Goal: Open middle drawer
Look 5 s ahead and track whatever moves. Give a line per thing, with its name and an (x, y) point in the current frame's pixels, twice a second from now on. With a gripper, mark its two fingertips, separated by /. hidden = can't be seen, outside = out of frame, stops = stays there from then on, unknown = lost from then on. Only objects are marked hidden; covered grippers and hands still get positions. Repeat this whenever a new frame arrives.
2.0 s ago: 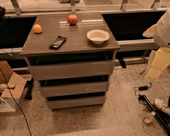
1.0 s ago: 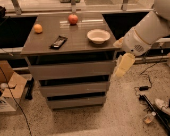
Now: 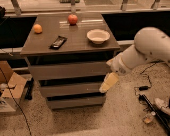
robot gripper: (107, 63)/(102, 91) (105, 68)/(99, 94) (103, 72)/(96, 96) (100, 75)/(92, 98) (96, 77)/(88, 100) (95, 79)/(86, 101) (94, 80)/(85, 100) (93, 80)/(84, 98) (92, 79)/(83, 96) (93, 80)/(83, 97) (90, 80)/(81, 97)

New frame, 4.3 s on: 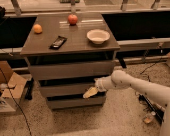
robot gripper: (94, 79)/(84, 97) (91, 80)/(82, 97) (90, 80)/(81, 97) (90, 80)/(81, 96) (91, 79)/(81, 95) (89, 80)/(82, 91) (88, 83)/(83, 90) (86, 85)/(84, 90) (86, 85)/(84, 90) (86, 84)/(83, 90) (87, 83)/(83, 91)

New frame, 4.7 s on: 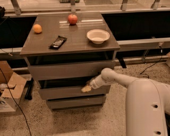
grey drawer: (74, 88) (74, 89) (74, 89) (74, 89) (74, 91) (75, 91) (75, 92) (75, 92) (75, 94) (75, 96) (75, 98)
robot gripper: (86, 83)/(82, 91) (87, 83)/(83, 91) (88, 83)/(83, 92) (89, 84)/(84, 92) (88, 86)/(85, 93) (88, 85)/(83, 95) (88, 84)/(83, 99) (89, 84)/(84, 103) (88, 90)/(86, 103) (88, 95)/(87, 105) (88, 97)/(86, 109)

